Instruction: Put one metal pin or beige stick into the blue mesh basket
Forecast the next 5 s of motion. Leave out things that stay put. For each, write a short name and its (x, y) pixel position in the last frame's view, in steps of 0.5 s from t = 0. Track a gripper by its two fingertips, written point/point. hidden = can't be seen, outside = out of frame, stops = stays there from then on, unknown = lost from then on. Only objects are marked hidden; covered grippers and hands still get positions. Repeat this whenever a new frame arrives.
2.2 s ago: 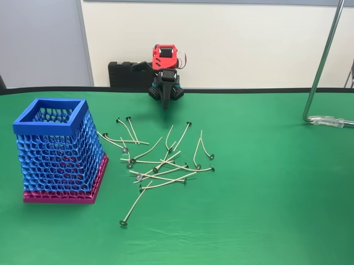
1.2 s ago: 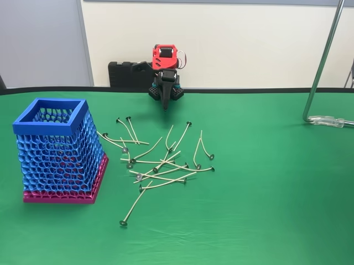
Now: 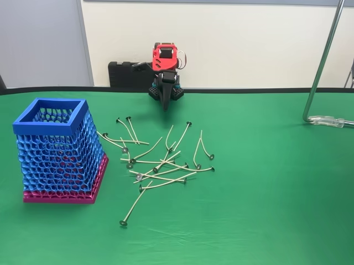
gripper: (165, 113)/(165, 113) (162, 101)/(162, 101) (154, 90)/(154, 90) (146, 83)/(146, 83) (132, 85)/(132, 85) (129, 103)/(129, 103) (123, 104)/(123, 104) (118, 110)/(123, 112) (116, 110)/(123, 113) (113, 112)/(121, 115) (112, 117)/(119, 120)

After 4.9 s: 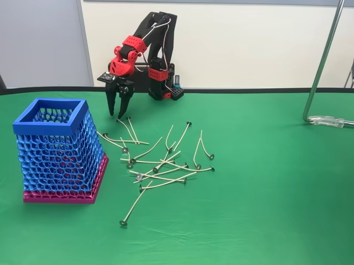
beige wick with metal tab: (127, 131) (127, 131) (127, 130) (126, 129) (125, 128) (123, 115) (117, 96) (110, 73) (103, 50) (78, 50) (52, 50)
beige wick with metal tab: (126, 140) (126, 140) (126, 139) (122, 142) (115, 145) stops
gripper: (112, 117)/(119, 119) (113, 119)/(120, 121) (114, 121)/(120, 123) (114, 120)/(114, 120) (118, 118)/(118, 118) (118, 107)/(118, 107) (124, 92)/(124, 92) (129, 76)/(129, 76) (114, 64)/(114, 64) (89, 63)/(89, 63) (67, 65)/(67, 65)

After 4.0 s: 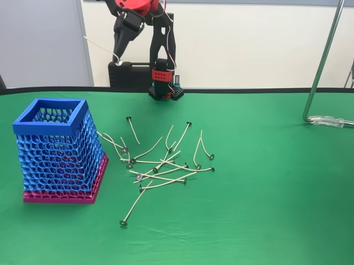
beige wick with metal tab: (103, 50) (78, 50) (52, 50) (27, 47) (27, 45) (47, 110) (61, 154) stops
gripper: (114, 64)/(114, 64) (89, 63)/(89, 63) (67, 65)/(67, 65) (47, 75)/(47, 75) (42, 78)/(42, 78) (37, 72)/(39, 63) (59, 70)/(59, 70) (118, 61)/(118, 61) (155, 92)/(155, 92) (162, 108)/(162, 108) (165, 111)/(165, 111)

